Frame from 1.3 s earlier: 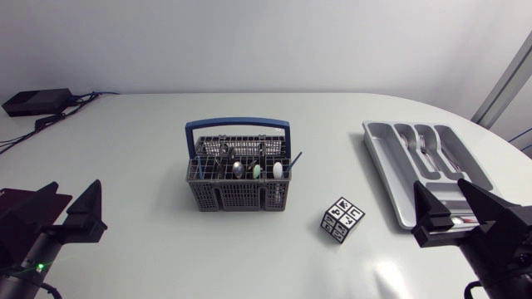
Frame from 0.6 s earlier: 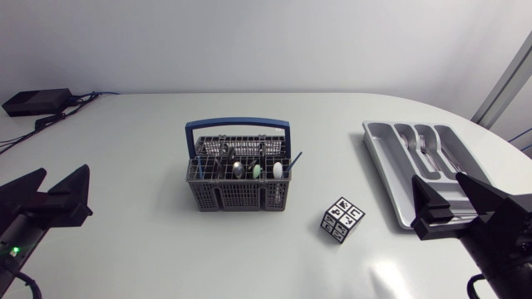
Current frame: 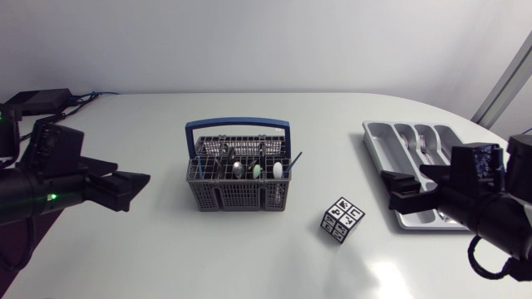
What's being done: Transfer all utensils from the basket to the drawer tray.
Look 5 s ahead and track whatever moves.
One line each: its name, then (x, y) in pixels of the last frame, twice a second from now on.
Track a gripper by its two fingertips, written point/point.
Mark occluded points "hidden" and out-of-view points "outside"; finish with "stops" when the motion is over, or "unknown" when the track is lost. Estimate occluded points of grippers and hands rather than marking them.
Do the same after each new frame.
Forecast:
blue chopstick: (202, 174) (202, 174) (202, 174) (202, 174) (196, 160) (175, 97) (254, 162) (272, 161) (280, 163) (335, 148) (378, 150)
robot's left gripper: (116, 165)/(150, 178) (172, 166)/(193, 186) (193, 158)/(205, 171) (205, 163)/(208, 166) (201, 151)/(201, 152) (171, 65)/(171, 65) (255, 125)/(255, 125) (282, 123)/(282, 123) (282, 118)/(285, 119) (244, 10)/(262, 1) (287, 110)/(306, 126)
robot's right gripper: (379, 174)/(420, 169) (339, 202)/(368, 184) (329, 209)/(357, 186) (329, 210)/(357, 186) (324, 213)/(352, 187) (323, 211)/(352, 179) (283, 197)/(309, 160) (271, 193)/(286, 172) (276, 187)/(277, 186) (323, 173)/(324, 173) (402, 171)/(403, 170)

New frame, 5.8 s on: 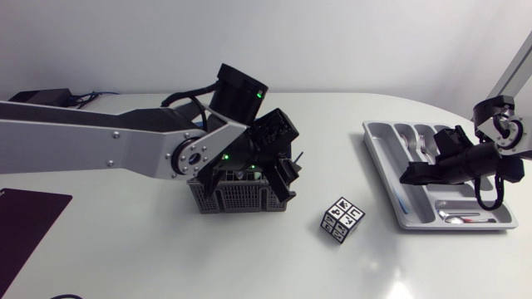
blue chopstick: (289, 168) (289, 168) (290, 168) (289, 154) (310, 110) (308, 135) (306, 136) (310, 140) (343, 158) (402, 169) (404, 180)
robot's left gripper: (291, 149)/(304, 170) (300, 153)/(308, 166) (304, 158)/(305, 159) (304, 134)/(304, 134) (317, 73)/(318, 73) (310, 93)/(310, 93) (306, 93)/(306, 93) (302, 93)/(309, 92) (251, 36)/(269, 27) (230, 96)/(248, 102) (217, 131)/(234, 147)
robot's right gripper: (398, 183)/(420, 183) (391, 179)/(420, 178) (387, 179)/(417, 175) (379, 175)/(409, 169) (341, 167)/(370, 147) (298, 161)/(324, 140) (297, 156)/(307, 147) (300, 157)/(301, 156) (345, 166)/(346, 165) (407, 178)/(407, 178) (405, 188)/(414, 188)

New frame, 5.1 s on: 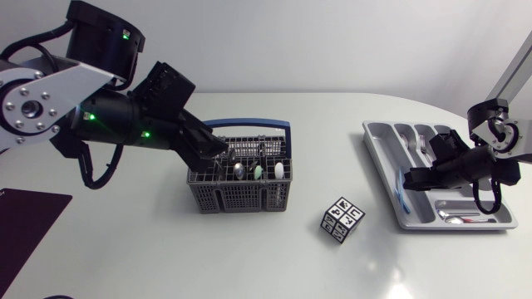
metal spoon: (220, 170) (220, 170) (220, 170) (220, 170) (220, 170) (221, 162) (222, 154) (236, 144) (256, 143) (279, 161) (297, 170)
robot's left gripper: (212, 131)/(229, 148) (208, 135)/(218, 160) (212, 138)/(211, 166) (222, 156)/(215, 178) (224, 147)/(218, 168) (224, 141)/(217, 163) (217, 125)/(209, 150) (206, 88)/(200, 119) (235, 121)/(235, 121) (271, 150)/(271, 150) (275, 155)/(275, 155)
robot's right gripper: (402, 189)/(418, 188) (381, 188)/(408, 182) (369, 189)/(397, 180) (326, 194)/(352, 173) (312, 200)/(338, 177) (309, 205)/(334, 181) (309, 209)/(333, 185) (312, 206)/(338, 179) (307, 201)/(335, 170) (294, 187)/(323, 155) (294, 178)/(312, 160)

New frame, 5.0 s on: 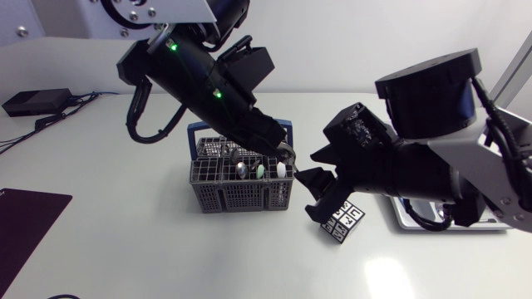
metal spoon: (297, 170) (300, 173) (335, 175) (391, 185) (447, 203) (467, 207) (468, 212) (464, 214) stops
robot's left gripper: (275, 155)/(275, 155) (277, 151)/(277, 151) (276, 109)/(276, 109) (252, 122)/(268, 131) (263, 142)/(279, 154) (272, 146)/(287, 159) (273, 157)/(288, 170) (274, 162)/(288, 175) (278, 166)/(288, 173) (286, 168)/(287, 169) (290, 163)/(290, 164)
robot's right gripper: (294, 178)/(312, 160) (298, 176)/(300, 175) (322, 179)/(322, 179) (392, 181)/(392, 181) (441, 203)/(441, 203) (465, 208)/(465, 208) (472, 205)/(472, 203) (467, 212)/(471, 192) (439, 208)/(447, 180) (426, 213)/(434, 183) (416, 214)/(424, 182)

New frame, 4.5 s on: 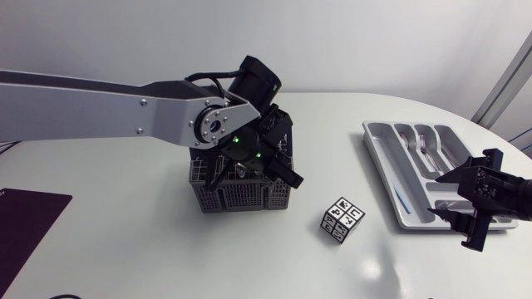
white plastic spoon: hidden hidden hidden (298, 154) (314, 193) (316, 198) (323, 201) (366, 201) (440, 197) (474, 197) (475, 206)
robot's left gripper: (286, 168)/(287, 169) (290, 163)/(290, 164) (288, 126)/(289, 126) (305, 139)/(305, 139) (320, 181)/(320, 181) (324, 185)/(324, 185) (318, 178)/(324, 184) (271, 104)/(287, 110) (254, 124)/(269, 133) (249, 135)/(263, 146) (244, 143)/(258, 155)
robot's right gripper: (426, 213)/(434, 183) (416, 214)/(424, 182) (390, 202)/(400, 167) (339, 208)/(347, 167) (310, 219)/(316, 177) (309, 210)/(310, 198) (309, 210)/(309, 209) (361, 203)/(361, 203) (435, 202)/(435, 201) (471, 197)/(471, 197) (472, 215)/(473, 209)

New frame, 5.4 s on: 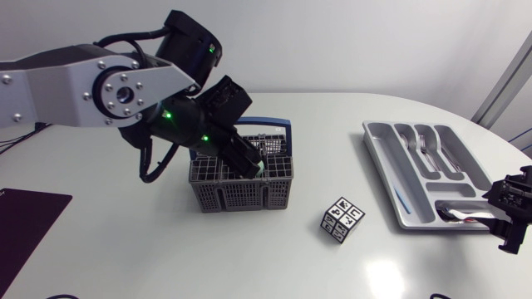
green plastic spoon: (258, 175) hidden hidden (258, 175) (260, 168) (261, 160) (266, 154) (286, 165) (301, 186) (304, 193) (307, 200)
robot's left gripper: (248, 148)/(262, 161) (253, 158)/(266, 171) (254, 155)/(266, 165) (259, 158)/(264, 161) (265, 158)/(266, 159) (270, 151)/(271, 151) (273, 132)/(273, 132) (294, 143)/(294, 143) (307, 161)/(308, 161) (309, 163)/(309, 163) (279, 118)/(293, 122)
robot's right gripper: (474, 223)/(482, 200) (452, 212)/(467, 180) (427, 213)/(442, 179) (423, 213)/(437, 178) (419, 216)/(433, 180) (410, 220)/(423, 182) (380, 218)/(393, 177) (318, 211)/(330, 167) (295, 214)/(303, 179) (296, 198)/(296, 194) (321, 208)/(321, 208)

